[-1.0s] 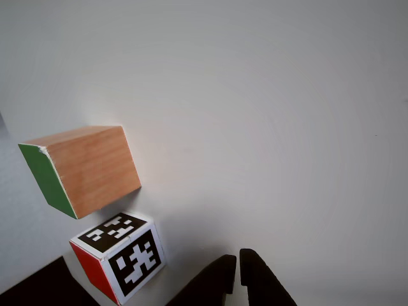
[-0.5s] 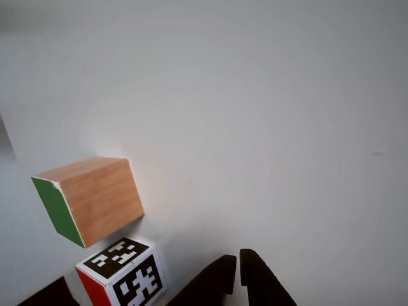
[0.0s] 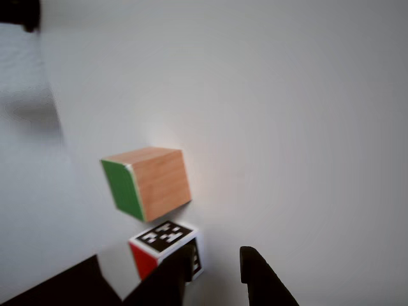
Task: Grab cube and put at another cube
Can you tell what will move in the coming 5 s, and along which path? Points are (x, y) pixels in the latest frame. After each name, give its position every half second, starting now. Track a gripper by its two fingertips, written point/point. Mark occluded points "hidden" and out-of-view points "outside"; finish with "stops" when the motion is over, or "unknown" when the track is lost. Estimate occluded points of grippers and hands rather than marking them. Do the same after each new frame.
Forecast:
green-topped wooden block: (147, 182) (183, 148) (177, 152) (183, 176) (158, 221) (145, 247) (159, 255) (171, 261) stops
gripper: (190, 245)/(245, 247) (136, 245)/(245, 246) (116, 246)/(245, 245) (68, 255)/(245, 245) (61, 256)/(245, 245) (66, 255)/(245, 245) (85, 250)/(245, 245) (101, 247)/(245, 245) stops

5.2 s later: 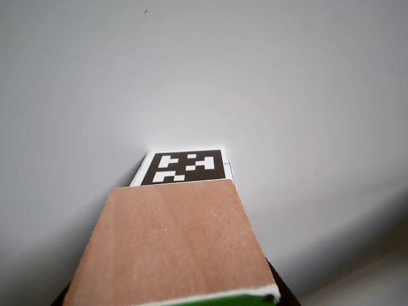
green-topped wooden block: (171, 261) (170, 263) (163, 277) (154, 295) (158, 275) (166, 253) (193, 229) (220, 205) (225, 204) (182, 241) (95, 276)
gripper: (101, 247)/(245, 245) (99, 247)/(246, 245) (88, 250)/(247, 244) (66, 255)/(246, 245) (45, 261)/(247, 245) (35, 264)/(247, 244) (72, 256)/(247, 245) (110, 249)/(246, 245) (161, 247)/(245, 247) (220, 253)/(244, 249) (232, 256)/(244, 249)

